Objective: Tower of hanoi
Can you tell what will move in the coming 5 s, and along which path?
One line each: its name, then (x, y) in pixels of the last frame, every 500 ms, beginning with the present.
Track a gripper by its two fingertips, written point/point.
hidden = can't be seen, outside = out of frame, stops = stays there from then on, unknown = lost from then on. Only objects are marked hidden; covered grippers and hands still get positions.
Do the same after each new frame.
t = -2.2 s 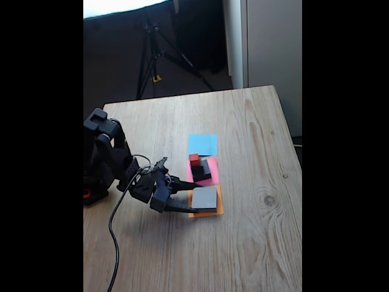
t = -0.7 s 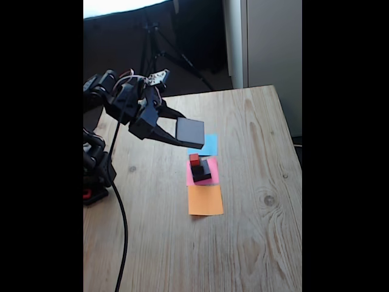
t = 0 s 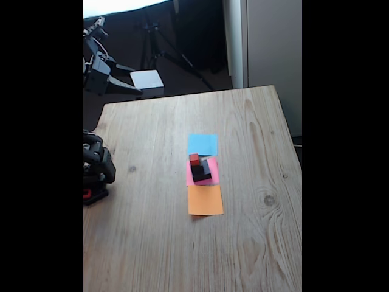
large flat gray block: (147, 83) (167, 105) (183, 122) (193, 133) (195, 137) (197, 140) stops
black robot gripper: (142, 93)/(137, 72) (166, 114)/(159, 100) (183, 131)/(175, 117) (195, 142)/(185, 128) (198, 144)/(185, 129) (200, 146)/(186, 131) (204, 142)/(189, 126) (202, 132)/(193, 121) (185, 125)/(183, 120) (169, 119)/(168, 114) (161, 129)/(161, 122)

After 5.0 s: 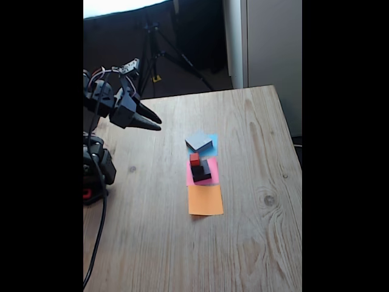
small red cube: (194, 159) (194, 159) (194, 159) (194, 159) (194, 159) (194, 159) (194, 159) (194, 159) (194, 159) (193, 145) (191, 128)
black robot gripper: (161, 129)/(161, 122) (183, 161)/(183, 145) (190, 165)/(189, 146) (196, 167)/(193, 148) (197, 165)/(195, 148) (199, 164)/(196, 147) (197, 164)/(195, 149) (196, 164)/(196, 153) (196, 163)/(196, 154) (194, 150)/(194, 141) (192, 133)/(191, 125)

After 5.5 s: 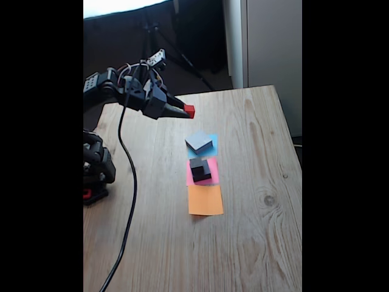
small red cube: (189, 111) (168, 99) (157, 96) (184, 127) (195, 131) (197, 135) (196, 137) stops
black robot gripper: (189, 116)/(188, 108) (168, 104)/(167, 97) (158, 101)/(156, 95) (186, 130)/(184, 124) (197, 134)/(194, 127) (199, 138)/(195, 132) (198, 140)/(194, 134) (198, 141)/(191, 131) (197, 134)/(189, 124) (182, 122)/(178, 114) (160, 108)/(158, 102)

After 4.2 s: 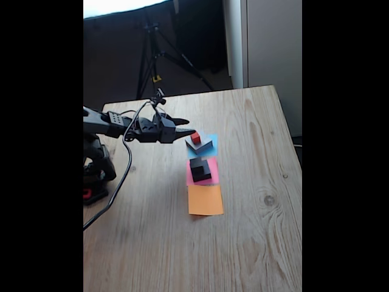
black robot gripper: (196, 131)/(190, 122) (174, 117)/(170, 109) (151, 102)/(150, 97) (145, 108)/(145, 104) (166, 142)/(166, 132) (188, 165)/(189, 145) (191, 165)/(188, 144) (193, 165)/(189, 145) (198, 166)/(194, 146) (199, 169)/(195, 149) (200, 171)/(196, 151)

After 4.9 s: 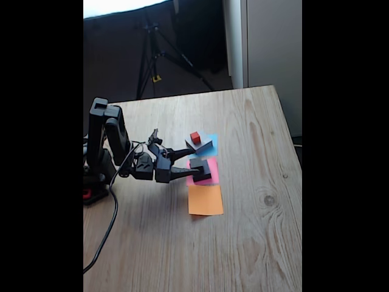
small black block: (196, 167) (196, 166) (196, 166) (196, 166) (197, 161) (198, 145) (175, 121) (162, 125) (172, 161) (186, 191) (194, 195)
black robot gripper: (200, 171)/(196, 151) (201, 171)/(199, 154) (201, 170)/(200, 156) (201, 170)/(200, 158) (202, 166)/(200, 153) (202, 151)/(201, 138) (178, 129)/(178, 114) (164, 135)/(166, 118) (174, 171)/(177, 155) (188, 199)/(191, 184) (196, 203)/(199, 189)

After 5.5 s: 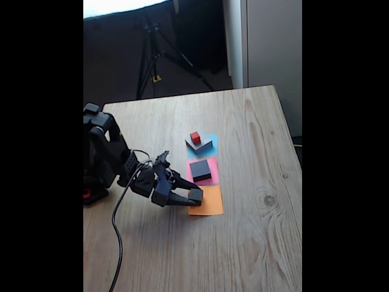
black robot gripper: (199, 204)/(202, 190) (202, 206)/(204, 192) (201, 208)/(205, 193) (203, 202)/(208, 182) (200, 189)/(204, 175) (181, 157)/(182, 151) (158, 123)/(158, 118) (141, 106)/(139, 101) (149, 116)/(143, 107) (172, 129)/(161, 114) (187, 134)/(173, 117)

